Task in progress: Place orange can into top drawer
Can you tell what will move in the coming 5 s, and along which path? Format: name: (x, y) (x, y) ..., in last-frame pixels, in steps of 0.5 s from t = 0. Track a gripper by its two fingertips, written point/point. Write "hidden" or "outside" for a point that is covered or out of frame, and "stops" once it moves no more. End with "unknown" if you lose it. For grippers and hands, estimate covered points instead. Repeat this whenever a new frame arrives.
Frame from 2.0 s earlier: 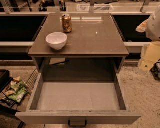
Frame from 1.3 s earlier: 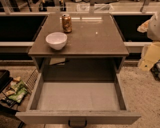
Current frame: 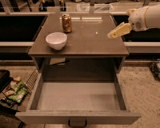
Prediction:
robot gripper: (108, 37)/(127, 12) (103, 34)/(120, 12) (92, 30)/(109, 13) (85, 27)/(102, 13) (76, 24)/(94, 13) (70, 23)/(86, 13) (64, 21)/(80, 13) (60, 22)/(75, 13) (58, 22)/(71, 14) (58, 22)/(68, 15) (61, 21)/(67, 16)

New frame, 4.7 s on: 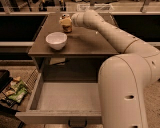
orange can: (67, 23) (68, 22) (70, 19) (75, 14) (84, 10) (98, 20) (111, 30) (109, 34) (106, 49) (103, 63) (99, 74)
robot gripper: (59, 22)/(66, 16) (62, 21)/(68, 17) (65, 18)/(70, 14) (69, 13)/(75, 10) (78, 9)/(84, 5) (91, 19)/(97, 13) (104, 29)/(110, 22) (102, 34)/(108, 27) (100, 49)/(106, 41) (98, 64)/(104, 55) (95, 77)/(100, 66)

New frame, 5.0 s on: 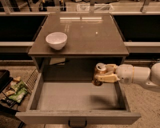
orange can: (99, 74) (98, 79) (98, 83) (97, 88) (96, 95) (95, 99) (95, 98) (94, 98) (93, 100) (92, 102) (91, 103)
robot gripper: (95, 77)/(100, 66) (95, 82)/(100, 70) (95, 87)/(100, 74) (95, 93)/(99, 79) (94, 100)/(96, 86) (94, 105)/(95, 90) (93, 104)/(94, 89) (92, 102)/(93, 88) (95, 106)/(94, 84) (99, 111)/(95, 80) (107, 102)/(101, 68)

